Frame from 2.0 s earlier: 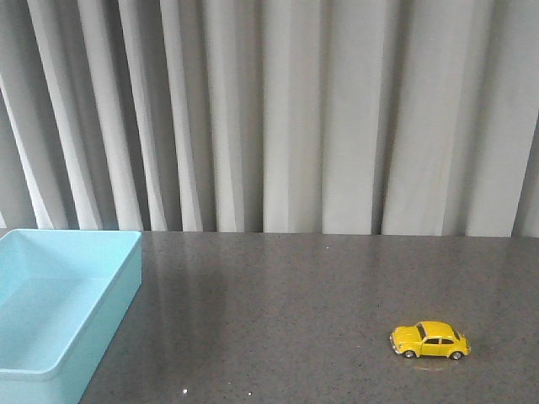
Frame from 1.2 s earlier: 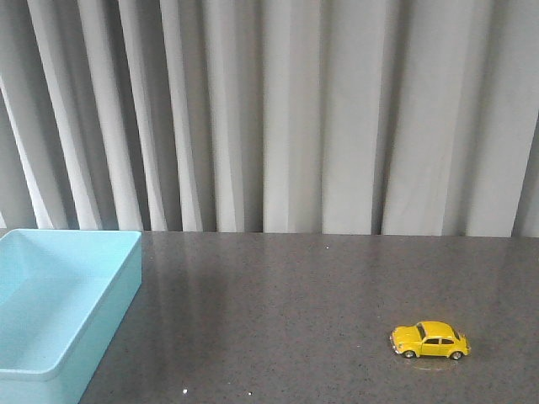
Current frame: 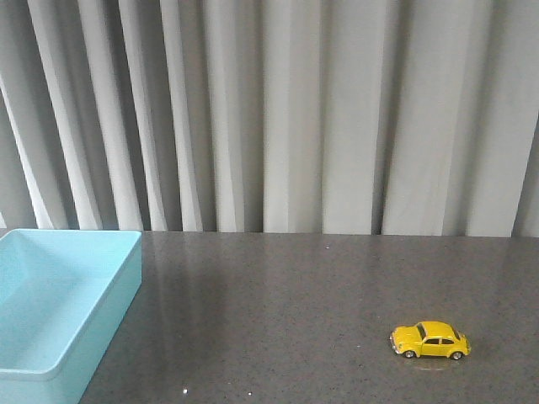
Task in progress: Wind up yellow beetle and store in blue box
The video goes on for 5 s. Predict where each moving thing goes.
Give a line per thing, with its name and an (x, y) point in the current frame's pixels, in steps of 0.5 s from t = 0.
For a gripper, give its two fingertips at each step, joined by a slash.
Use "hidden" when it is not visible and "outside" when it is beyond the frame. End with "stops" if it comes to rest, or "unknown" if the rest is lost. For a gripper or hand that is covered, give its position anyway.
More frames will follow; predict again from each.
yellow toy beetle car: (430, 340) (430, 340) (430, 340) (430, 340) (430, 340) (430, 340) (429, 340) (428, 341) (442, 340) (473, 340) (358, 338)
robot's right gripper: outside outside outside outside (520, 364)/outside (446, 322)/(488, 324) (430, 323)/(467, 327) (421, 334)/(456, 338) (430, 333)/(465, 340) (509, 336)/outside (521, 303)/outside

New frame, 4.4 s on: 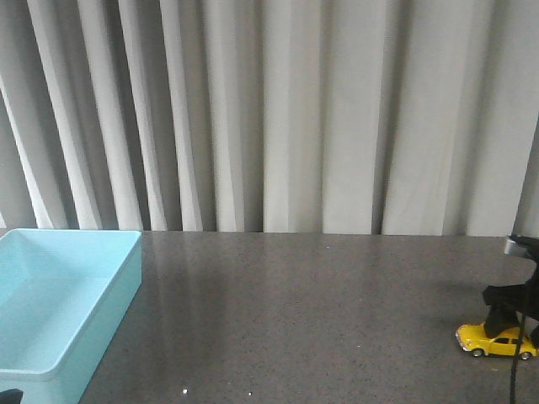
yellow toy beetle car: (497, 341) (382, 338) (267, 336) (183, 336) (163, 339) (163, 339) (160, 339) (151, 339) (149, 341) (155, 301) (74, 241)
robot's left gripper: outside outside outside outside outside/(39, 357) (120, 297)/(138, 328) (169, 321)/(177, 349) (164, 326)/(173, 351) (169, 328)/(176, 347) (164, 273)/(178, 288) (77, 211)/(100, 224)
robot's right gripper: (494, 334)/(531, 343) (518, 324)/outside (502, 282)/outside outside outside stops

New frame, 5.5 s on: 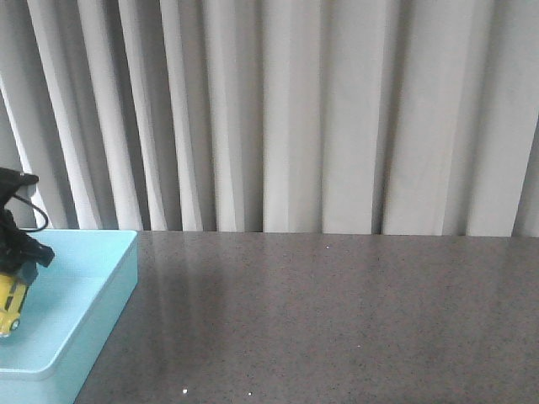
yellow toy beetle car: (12, 301) (23, 322) (29, 334) stops
robot's left gripper: outside/(26, 276) (22, 306)/(47, 310) (9, 279)/(47, 285) outside/(16, 232) outside outside outside outside outside outside outside

